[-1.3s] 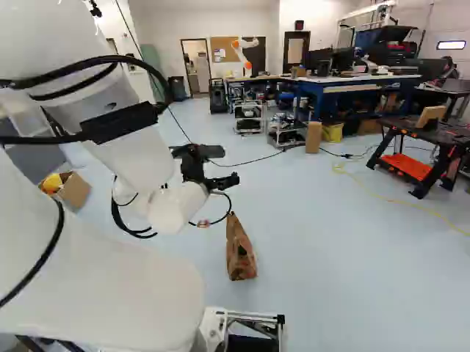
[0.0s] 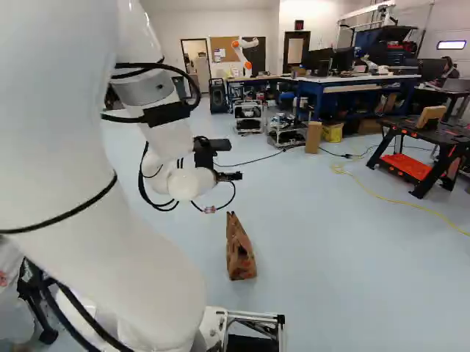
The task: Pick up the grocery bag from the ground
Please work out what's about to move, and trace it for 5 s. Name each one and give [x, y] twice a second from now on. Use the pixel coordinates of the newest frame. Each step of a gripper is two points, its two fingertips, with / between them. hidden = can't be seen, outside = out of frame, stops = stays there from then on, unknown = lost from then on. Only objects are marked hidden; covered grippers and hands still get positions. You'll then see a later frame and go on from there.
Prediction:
black two-finger gripper: [192, 177]/[242, 175] [199, 191]/[242, 190] [207, 205]/[242, 205] [214, 219]/[242, 219] [217, 225]/[243, 225] [220, 231]/[244, 231] [224, 232]/[242, 232] [228, 232]/[238, 232] [232, 232]/[235, 232] [231, 232]/[234, 232] [231, 221]/[234, 221]

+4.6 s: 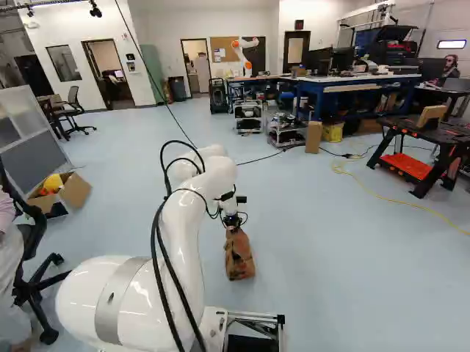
brown paper grocery bag: [239, 254] [237, 240] [236, 226] [236, 211] [235, 193] [234, 175] [231, 168] [229, 169] [228, 173] [226, 182] [225, 191]
black two-finger gripper: [231, 232]/[234, 232] [231, 218]/[234, 218] [230, 205]/[234, 205] [229, 191]/[233, 191] [225, 178]/[229, 178] [221, 165]/[224, 165] [216, 159]/[220, 160] [215, 160]/[219, 161] [214, 164]/[217, 164] [213, 170]/[217, 171] [212, 176]/[215, 176]

